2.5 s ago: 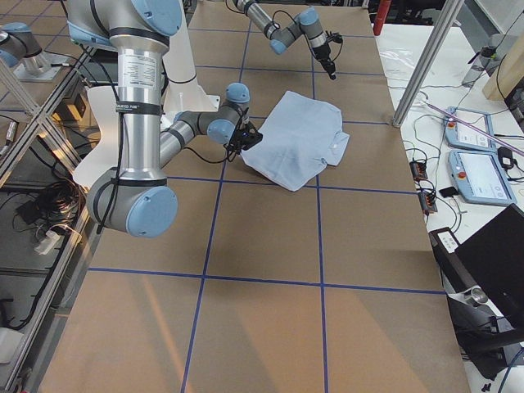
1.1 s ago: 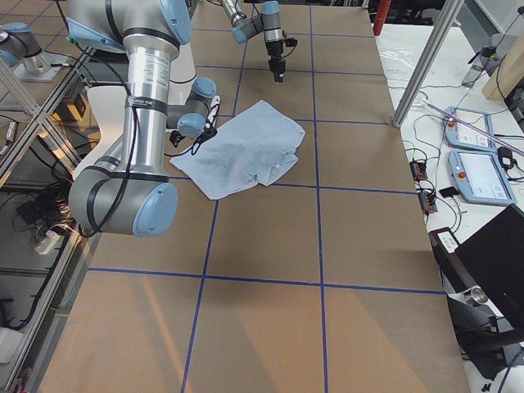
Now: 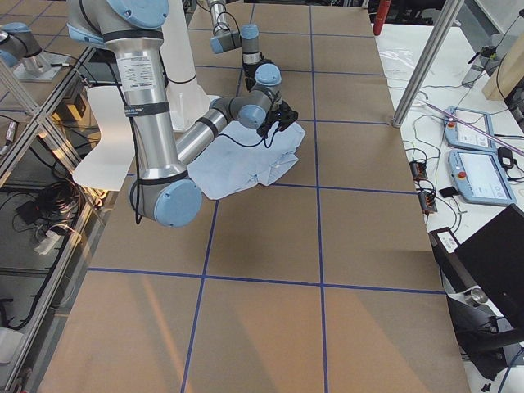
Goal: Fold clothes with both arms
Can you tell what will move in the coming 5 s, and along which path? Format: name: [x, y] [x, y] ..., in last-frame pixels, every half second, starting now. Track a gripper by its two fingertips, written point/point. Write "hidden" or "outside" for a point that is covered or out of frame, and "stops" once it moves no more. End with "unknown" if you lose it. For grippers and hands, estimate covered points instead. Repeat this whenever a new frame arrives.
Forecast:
light blue shirt: [242, 151] [242, 151] [261, 143] [281, 135] [292, 131] stops
robot's left gripper: [253, 101]/[257, 104] [257, 105]/[260, 107] [275, 102]/[275, 102] [319, 98]/[319, 98] [344, 103]/[344, 103] [348, 99]/[351, 101] [333, 83]/[336, 85] [327, 76]/[331, 77] stops
robot's right gripper: [282, 124]/[267, 137] [286, 128]/[271, 141] [286, 127]/[271, 140] [287, 128]/[272, 141] [288, 129]/[273, 143] [287, 128]/[272, 141] [276, 123]/[261, 136] [256, 127]/[240, 137] [244, 130]/[228, 138] [245, 132]/[228, 141] [246, 134]/[231, 141]

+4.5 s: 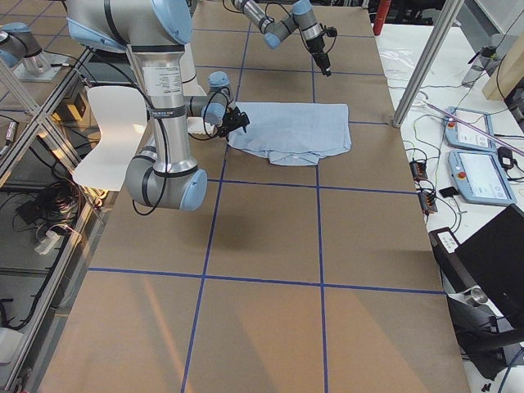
robot's left gripper: [326, 76]/[329, 77] [325, 76]/[329, 77] [325, 75]/[329, 77] [324, 76]/[327, 77] [297, 80]/[301, 81] [254, 96]/[259, 97] [236, 103]/[240, 106] [237, 105]/[238, 106] [238, 101]/[238, 101] [240, 81]/[240, 81] [271, 79]/[271, 79]
robot's right gripper: [245, 132]/[228, 141] [246, 134]/[231, 141] [244, 135]/[234, 140] [239, 138]/[239, 138] [239, 134]/[238, 135] [238, 134]/[238, 134] [238, 134]/[238, 134] [238, 134]/[238, 134] [238, 132]/[238, 132] [237, 121]/[236, 121] [268, 116]/[268, 116]

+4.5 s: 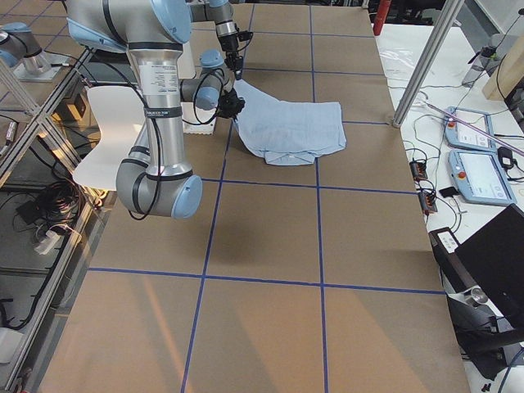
light blue shirt: [287, 128] [295, 129] [303, 131] [309, 132] [312, 131] stops
robot's left gripper: [240, 81]/[240, 81] [271, 79]/[271, 79] [303, 89]/[303, 89] [329, 91]/[329, 91] [339, 93]/[339, 93] [337, 88]/[346, 90] [331, 82]/[338, 86] [322, 58]/[323, 63] [312, 22]/[307, 28] outside/[295, 3] outside
robot's right gripper: [237, 121]/[236, 121] [268, 116]/[268, 116] [303, 124]/[303, 124] [329, 129]/[329, 129] [341, 134]/[339, 136] [354, 128]/[346, 138] [359, 139]/[351, 153] [357, 171]/[355, 190] [351, 206]/[353, 229] [313, 227]/[315, 253] [303, 230]/[305, 256]

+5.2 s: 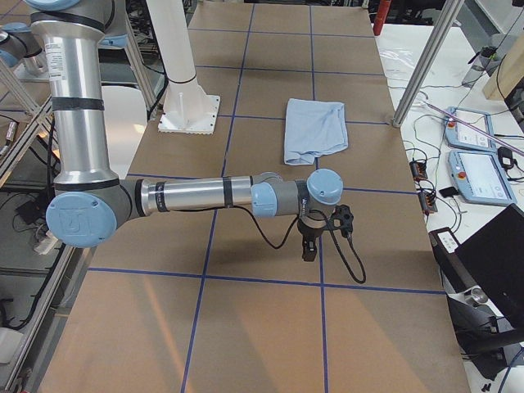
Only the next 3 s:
robot's right gripper: [303, 230]/[305, 256] [303, 230]/[305, 256] [303, 229]/[305, 255] [305, 228]/[307, 254] [304, 229]/[307, 254] [291, 226]/[293, 252] [279, 222]/[281, 248]

